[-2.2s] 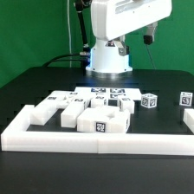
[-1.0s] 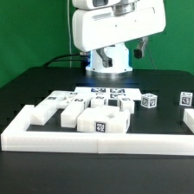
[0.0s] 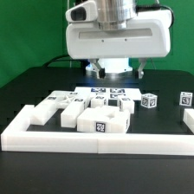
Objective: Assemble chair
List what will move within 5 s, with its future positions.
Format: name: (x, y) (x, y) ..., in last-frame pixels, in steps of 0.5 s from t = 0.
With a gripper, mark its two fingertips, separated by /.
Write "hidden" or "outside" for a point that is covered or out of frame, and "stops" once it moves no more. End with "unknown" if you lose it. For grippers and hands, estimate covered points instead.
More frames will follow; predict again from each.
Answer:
white chair seat: (104, 119) (104, 119) (104, 119) (104, 119) (104, 119) (104, 119) (105, 120) (121, 122) (136, 125) (147, 127) (157, 128)
gripper: (104, 77)/(134, 76) (106, 83)/(136, 85) (101, 102)/(133, 105) (106, 111)/(136, 113) (111, 117)/(141, 119) (117, 119)/(134, 120) (125, 119)/(126, 119) (125, 119)/(127, 119) (149, 122)/(150, 122) (171, 124)/(172, 124) (181, 126)/(183, 126)

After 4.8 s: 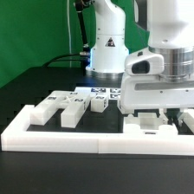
white chair seat: (150, 127) (169, 130) stops
gripper: (172, 126)/(174, 126) (190, 126)/(192, 126) (186, 126)/(192, 126) (172, 115)/outside (147, 101)/(178, 100) (138, 101)/(168, 99) (117, 102)/(144, 100) (113, 100)/(140, 98) (111, 99)/(137, 98) (112, 102)/(138, 101) (115, 108)/(141, 106)

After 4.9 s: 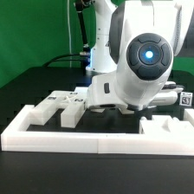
white chair leg: (125, 104) (127, 104) (127, 103) (134, 89) (137, 82) (138, 81) (147, 84) (164, 87) (178, 92) (183, 94) (187, 100)
gripper: (114, 107)/(140, 105) (120, 109)/(136, 107) (122, 108)/(134, 107) (127, 91)/(140, 90) (128, 91)/(141, 90) (132, 79)/(146, 78) (139, 79)/(154, 78) (150, 78)/(166, 77) (176, 79)/(192, 78) (177, 82)/(192, 81) (181, 87)/outside

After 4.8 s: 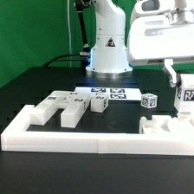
white chair leg: (186, 97) (189, 103) (192, 109) (192, 112) (192, 114) stops
gripper: (180, 85)/outside (183, 91)/outside (189, 96)/outside (187, 100)/outside (190, 102)/outside (190, 102)/outside (181, 102)/outside (179, 90)/outside (180, 93)/outside (177, 99)/outside (178, 101)/outside

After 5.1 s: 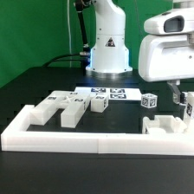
gripper: (180, 102)/outside (188, 101)/outside (188, 100)/outside (192, 100)/outside outside (190, 98)/outside (185, 100)/outside (183, 101)/outside (187, 102)/outside (192, 101)/outside (191, 101)/outside

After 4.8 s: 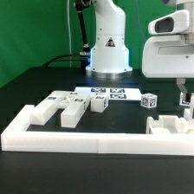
gripper: (191, 101)/outside (192, 101)/outside outside (187, 99)/outside (181, 100)/outside (180, 99)/outside (189, 98)/outside (188, 98)/outside (188, 97)/outside (191, 97)/outside (192, 97)/outside

